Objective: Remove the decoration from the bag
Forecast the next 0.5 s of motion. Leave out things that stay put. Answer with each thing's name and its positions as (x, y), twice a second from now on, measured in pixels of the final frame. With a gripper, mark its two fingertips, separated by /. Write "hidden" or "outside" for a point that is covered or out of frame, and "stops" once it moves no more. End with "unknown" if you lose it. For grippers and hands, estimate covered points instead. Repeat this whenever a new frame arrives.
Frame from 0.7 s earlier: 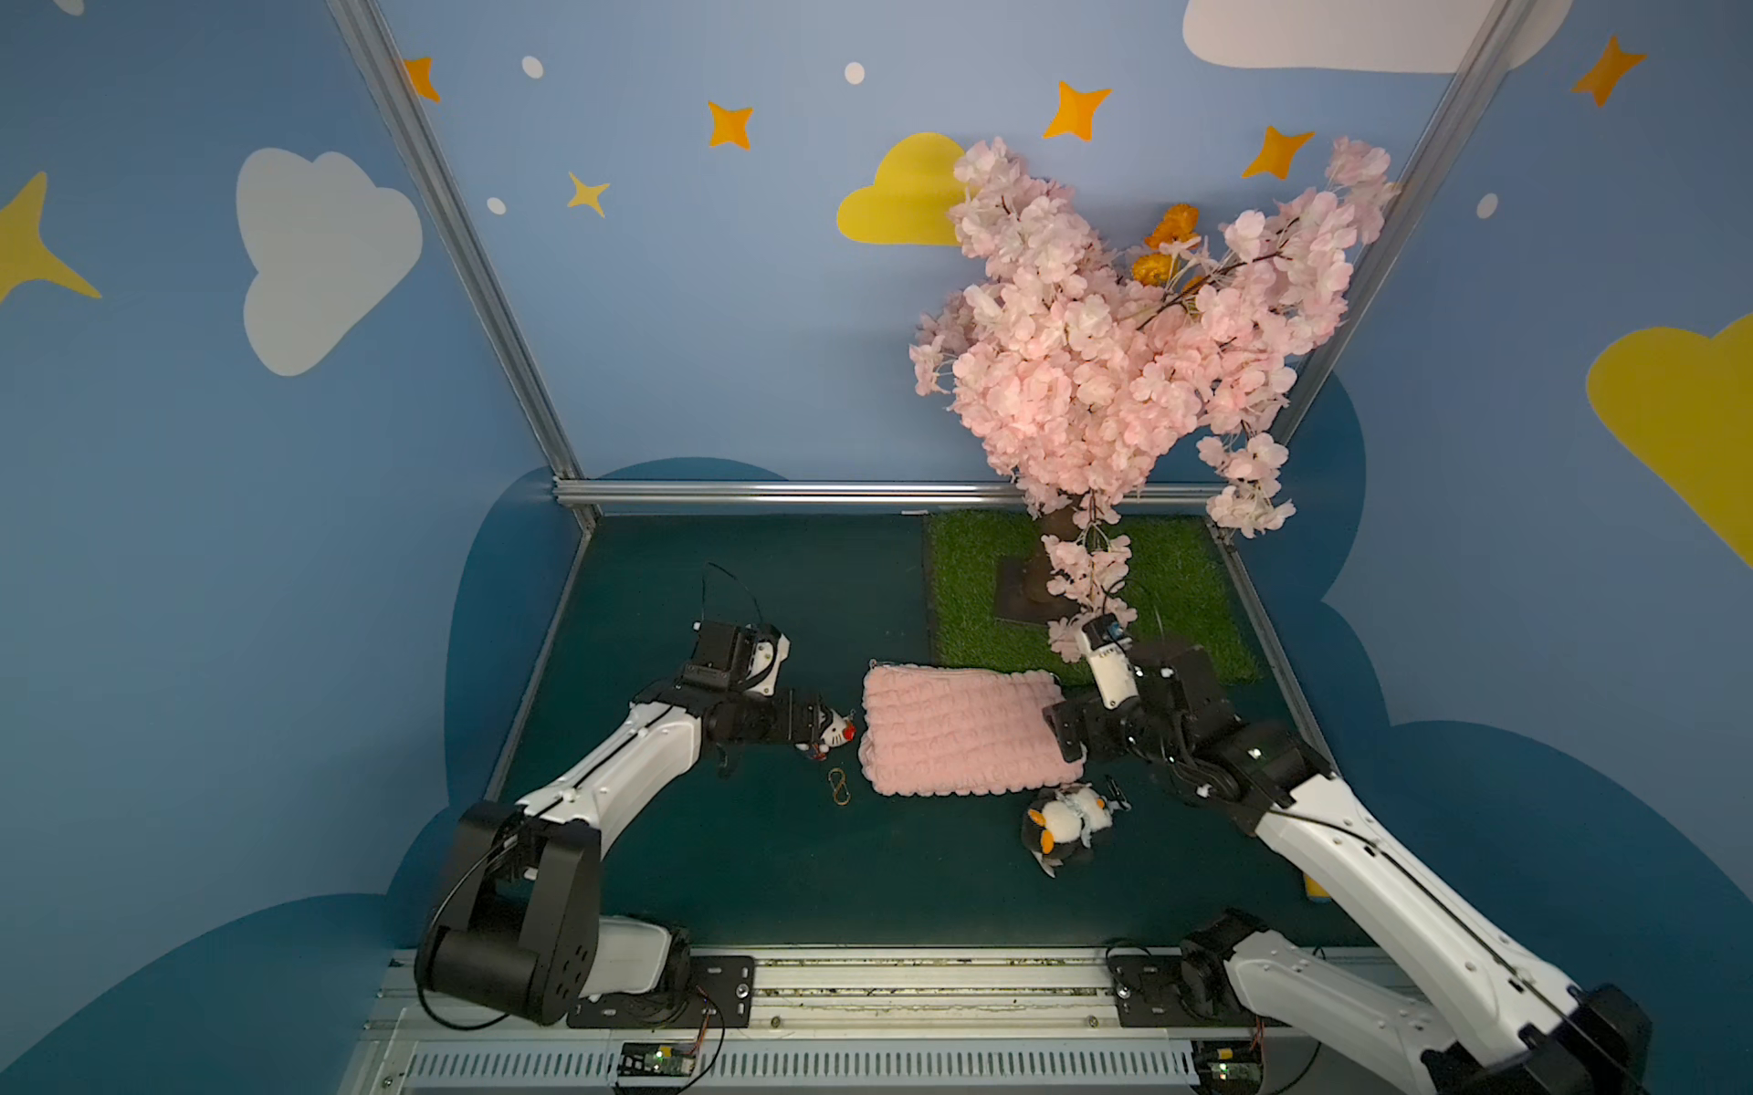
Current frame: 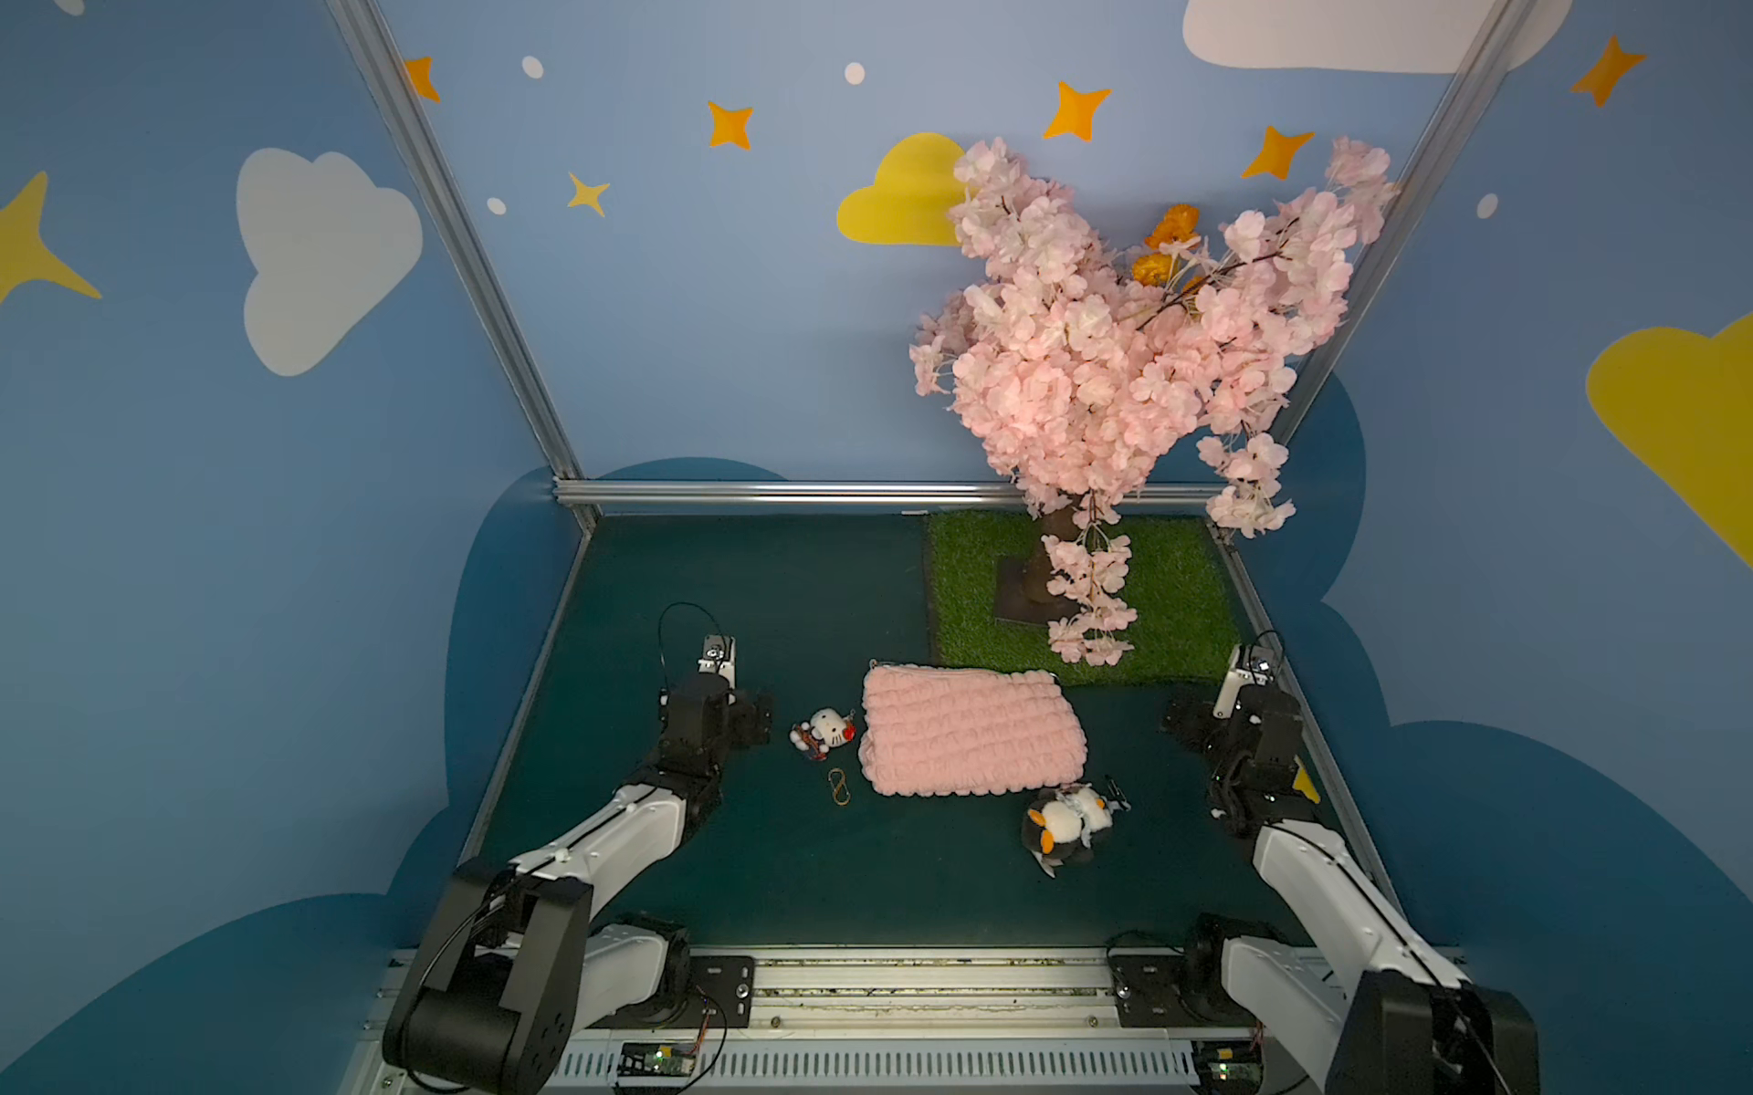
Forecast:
robot's right gripper: (1181, 687)/(1252, 704) (1151, 664)/(1219, 668)

